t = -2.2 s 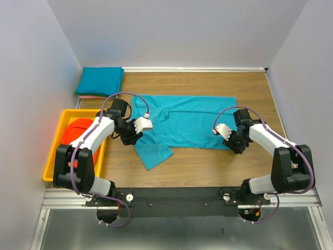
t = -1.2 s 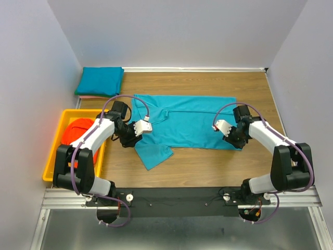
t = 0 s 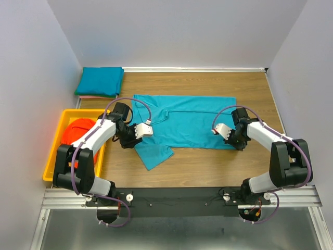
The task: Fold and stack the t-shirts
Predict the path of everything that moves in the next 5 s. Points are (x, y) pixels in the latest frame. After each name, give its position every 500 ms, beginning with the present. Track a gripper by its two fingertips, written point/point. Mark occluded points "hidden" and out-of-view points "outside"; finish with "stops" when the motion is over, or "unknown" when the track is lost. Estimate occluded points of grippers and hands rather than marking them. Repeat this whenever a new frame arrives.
turquoise t-shirt: (181, 124) (181, 124) (181, 124) (181, 124) (180, 127) (183, 124) (184, 121) (183, 119) (183, 118) stops
robot's left gripper: (133, 141)/(134, 147) (140, 146)/(141, 152) (142, 148)/(142, 154) (144, 152)/(144, 154) (141, 155)/(141, 155) (137, 142)/(137, 142) (138, 126)/(138, 126) (140, 115)/(140, 115) stops
robot's right gripper: (238, 149)/(238, 149) (238, 149)/(238, 149) (238, 149)/(238, 149) (238, 149)/(238, 149) (239, 147)/(239, 147) (241, 143)/(241, 143) (238, 131)/(238, 131) (236, 126)/(236, 126) (234, 122)/(234, 122) (233, 123)/(233, 123) (231, 119)/(231, 119)

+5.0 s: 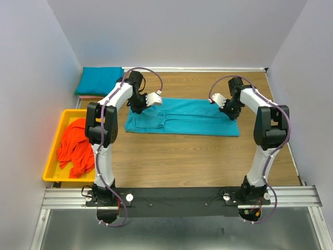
turquoise t-shirt: (183, 117) (182, 115) (182, 115) (183, 119) (184, 123) stops
robot's left gripper: (140, 113)/(140, 113) (138, 111)/(139, 115) (131, 112)/(132, 114) (133, 127)/(133, 127) (133, 129)/(135, 131) (136, 134)/(138, 137) (138, 139)/(140, 141) (141, 138)/(141, 138) (143, 127)/(143, 127) (147, 114)/(147, 114) (145, 106)/(145, 106)
robot's right gripper: (232, 120)/(232, 120) (229, 118)/(232, 114) (228, 118)/(231, 116) (228, 130)/(230, 129) (230, 123)/(234, 120) (191, 128)/(195, 127) (169, 137)/(174, 135) (165, 137)/(170, 136) (178, 134)/(183, 133) (195, 133)/(200, 131) (201, 136)/(207, 133)

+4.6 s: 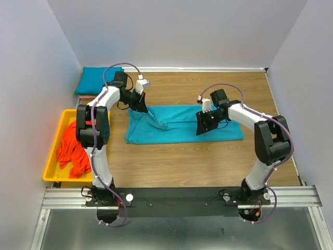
turquoise t-shirt: (184, 124) (183, 122) (183, 122) (183, 122) (184, 120) (184, 120) (184, 121) (186, 123) (186, 123) (181, 119) (178, 117)
robot's left gripper: (147, 111)/(147, 111) (140, 104)/(145, 106) (153, 120)/(154, 120) (161, 144)/(161, 144) (152, 135)/(152, 135) (143, 122)/(144, 123) (143, 119)/(143, 119) (150, 84)/(150, 85) (163, 111)/(163, 111) (165, 102)/(165, 102) (156, 96)/(158, 97)
robot's right gripper: (197, 134)/(202, 132) (204, 134)/(209, 132) (203, 129)/(205, 128) (191, 141)/(192, 141) (200, 140)/(202, 140) (215, 111)/(218, 109) (221, 120)/(224, 118) (203, 143)/(206, 139) (207, 140)/(209, 138) (195, 151)/(197, 149) (191, 127)/(194, 125)

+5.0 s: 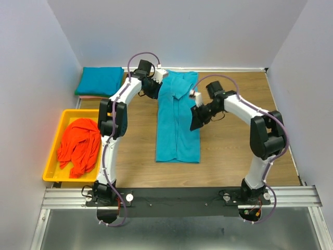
turquoise t-shirt: (178, 117) (178, 117) (180, 111) (176, 109) (176, 109) (176, 109) (176, 109) (176, 109) (179, 110) (180, 114) (180, 111)
robot's left gripper: (156, 97)/(157, 98) (160, 106)/(162, 106) (161, 104)/(162, 105) (153, 91)/(162, 98) (146, 62)/(153, 80) (155, 143)/(150, 154) (158, 143)/(155, 150) (159, 144)/(158, 146) (158, 147)/(158, 147) (158, 146)/(158, 146) (159, 130)/(159, 130)
robot's right gripper: (190, 130)/(193, 127) (191, 110)/(193, 109) (191, 102)/(194, 100) (189, 98)/(198, 92) (190, 93)/(199, 80) (190, 155)/(189, 145) (189, 155)/(189, 148) (187, 149)/(187, 148) (192, 150)/(192, 150) (193, 154)/(193, 154) (193, 135)/(193, 135)

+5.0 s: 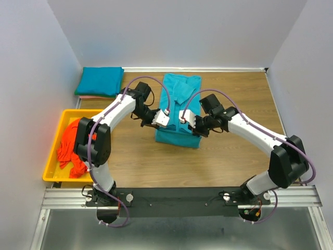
turquoise t-shirt: (180, 111) (179, 107) (178, 104) (177, 101) (177, 100) (177, 98) (177, 98) (177, 98) (173, 109) (174, 112) (174, 114)
robot's left gripper: (159, 129)/(159, 129) (159, 117)/(159, 117) (160, 106)/(160, 106) (158, 96)/(158, 96) (159, 95)/(159, 95) (160, 84)/(159, 94) (158, 85)/(161, 96) (159, 112)/(161, 115) (160, 134)/(161, 134) (159, 100)/(164, 107) (156, 107)/(160, 114)
robot's right gripper: (193, 134)/(193, 134) (192, 121)/(192, 121) (192, 111)/(192, 111) (190, 104)/(190, 104) (190, 102)/(190, 102) (190, 103)/(191, 97) (187, 97)/(191, 92) (183, 120)/(185, 119) (190, 133)/(191, 132) (193, 130)/(195, 127) (193, 130)/(195, 128)

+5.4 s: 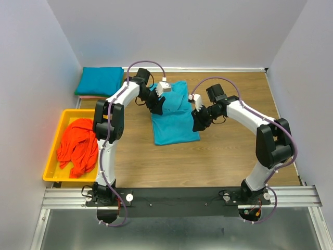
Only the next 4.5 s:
robot's left gripper: (160, 108)/(162, 114) (163, 112)/(163, 112) (162, 113)/(162, 116) (156, 103)/(158, 109) (172, 141)/(174, 143) (169, 143)/(170, 143) (165, 144)/(165, 145) (157, 141)/(158, 143) (154, 139)/(156, 140) (143, 113)/(146, 123)
robot's right gripper: (193, 131)/(195, 128) (193, 132)/(195, 129) (192, 130)/(194, 127) (180, 117)/(181, 115) (175, 140)/(176, 141) (180, 145)/(181, 145) (182, 142)/(183, 142) (180, 136)/(181, 136) (183, 139)/(184, 139) (184, 130)/(187, 124)

